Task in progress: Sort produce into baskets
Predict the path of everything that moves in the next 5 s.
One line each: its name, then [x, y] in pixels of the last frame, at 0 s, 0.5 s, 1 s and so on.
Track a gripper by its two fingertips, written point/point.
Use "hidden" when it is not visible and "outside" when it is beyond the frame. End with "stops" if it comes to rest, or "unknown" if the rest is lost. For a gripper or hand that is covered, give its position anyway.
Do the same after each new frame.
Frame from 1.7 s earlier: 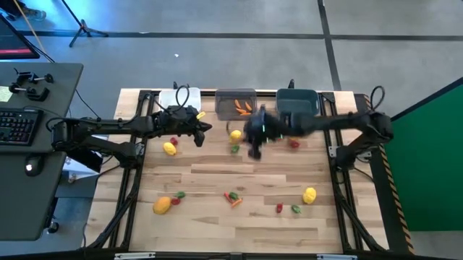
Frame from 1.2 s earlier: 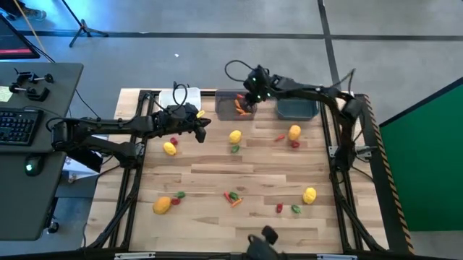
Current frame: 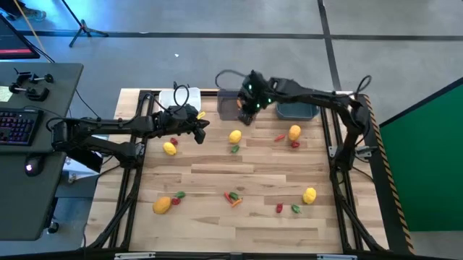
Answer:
small orange carrot: [237, 202] [237, 202] [237, 202] [237, 202] [238, 204] [244, 191] [246, 131] [246, 102] [241, 105] stops
robot's left gripper: [209, 123]/[209, 123] [211, 129]/[211, 129] [213, 138]/[213, 138] [213, 139]/[213, 139] [213, 139]/[213, 139] [213, 138]/[213, 138] [216, 132]/[216, 132] [215, 129]/[215, 129] [213, 124]/[213, 124] stops
robot's right gripper: [240, 115]/[240, 114] [247, 164]/[247, 164] [247, 199]/[248, 196] [239, 203]/[240, 196] [241, 204]/[241, 200] [247, 204]/[247, 204] [251, 125]/[251, 125] [248, 103]/[248, 103] [244, 104]/[244, 104] [241, 97]/[245, 92] [273, 125]/[275, 119]

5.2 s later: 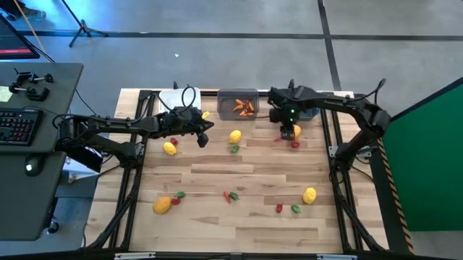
red chili pepper: [279, 139] [279, 139] [279, 138] [267, 126] [247, 106] [240, 103] stops
robot's left gripper: [214, 125]/[214, 125] [211, 128]/[211, 128] [209, 135]/[209, 135] [205, 144]/[205, 144] [207, 142]/[207, 142] [209, 140]/[209, 140] stops
robot's right gripper: [284, 133]/[284, 126] [286, 140]/[285, 133] [283, 140]/[282, 136] [272, 137]/[272, 137] [249, 111]/[249, 111] [245, 107]/[246, 106] [242, 102]/[246, 97] [269, 94]/[270, 94] [298, 108]/[298, 108] [301, 94]/[301, 94] [291, 94]/[291, 94]

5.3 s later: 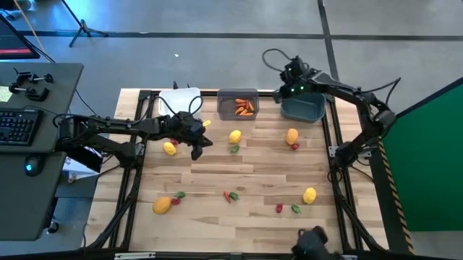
red chili pepper: [227, 197] [227, 197] [227, 197] [227, 197] [227, 197] [224, 186] hidden hidden hidden hidden [226, 111]
robot's left gripper: [212, 145]/[212, 145] [215, 169]/[215, 169] [218, 185]/[216, 189] [227, 192]/[224, 196] [224, 194]/[223, 195] [219, 181]/[219, 181] [215, 120]/[215, 120] [228, 103]/[228, 103] [230, 104]/[232, 105] [233, 99]/[234, 99] [224, 109]/[224, 109]
robot's right gripper: [279, 94]/[279, 94] [258, 108]/[258, 108] [254, 112]/[254, 112] [255, 113]/[255, 113] [255, 113]/[255, 113] [255, 112]/[255, 112] [254, 110]/[254, 110] [254, 109]/[254, 109] [254, 109]/[254, 109] [253, 110]/[253, 110] [242, 121]/[242, 121]

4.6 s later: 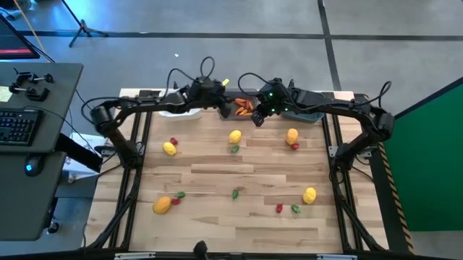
yellow lemon: [235, 136] [235, 136] [235, 136] [235, 136] [235, 136] [234, 137] [231, 139] [215, 130] [206, 126] [206, 129] [205, 132]
robot's left gripper: [233, 99]/[233, 99] [221, 111]/[221, 111] [204, 127]/[204, 127] [204, 136]/[204, 136] [203, 137]/[203, 137] [202, 140]/[203, 141] [202, 138]/[202, 139] [197, 122]/[198, 123] [198, 127]/[200, 132] [200, 129]/[202, 134] [197, 127]/[199, 132]
robot's right gripper: [253, 111]/[253, 111] [238, 122]/[238, 122] [235, 149]/[235, 147] [235, 153]/[236, 146] [237, 141]/[236, 128] [240, 142]/[233, 130] [238, 143]/[236, 136] [216, 132]/[217, 129] [206, 134]/[207, 130] [207, 136]/[207, 133] [206, 138]/[206, 134]

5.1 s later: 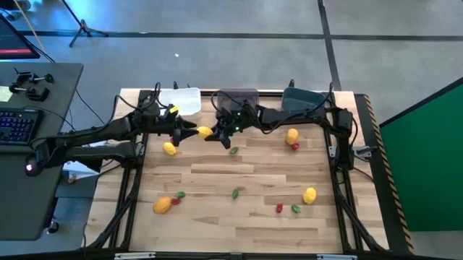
yellow lemon: [205, 132] [205, 136] [205, 138] [196, 120] [187, 102] [190, 100] [192, 105] stops
robot's left gripper: [196, 126]/[198, 132] [201, 133]/[202, 138] [203, 136]/[204, 140] [198, 120]/[200, 122] [184, 101]/[187, 101] [188, 101]/[191, 100] [187, 99]/[194, 99] [189, 104]/[193, 108] [176, 133]/[177, 141] [170, 143]/[167, 153] [171, 143]/[166, 154]
robot's right gripper: [206, 139]/[206, 135] [206, 141]/[206, 138] [206, 143]/[207, 137] [209, 143]/[211, 134] [209, 142]/[212, 133] [209, 142]/[212, 133] [209, 141]/[212, 132] [209, 142]/[212, 132] [210, 142]/[212, 132] [213, 144]/[215, 134] [214, 145]/[216, 135]

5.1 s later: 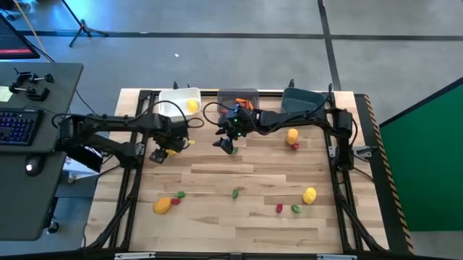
yellow lemon: [169, 148] [169, 149] [176, 139] [179, 108] hidden [180, 104] [181, 104] [181, 105] hidden hidden [181, 105]
robot's left gripper: [172, 143]/[166, 154] [169, 145]/[163, 155] [176, 139]/[175, 144] [173, 107]/[177, 111] [176, 109]/[180, 111] [176, 101]/[184, 106] [182, 92]/[188, 96] [197, 93]/[201, 98] [206, 106]/[209, 111] [211, 115]/[213, 121] [218, 128]/[220, 134]
robot's right gripper: [214, 145]/[216, 135] [214, 144]/[216, 134] [214, 144]/[216, 134] [214, 144]/[216, 134] [213, 144]/[216, 134] [213, 143]/[216, 134] [230, 143]/[234, 134] [272, 170]/[282, 162] [303, 182]/[316, 182] [305, 184]/[318, 189] [305, 187]/[318, 191]

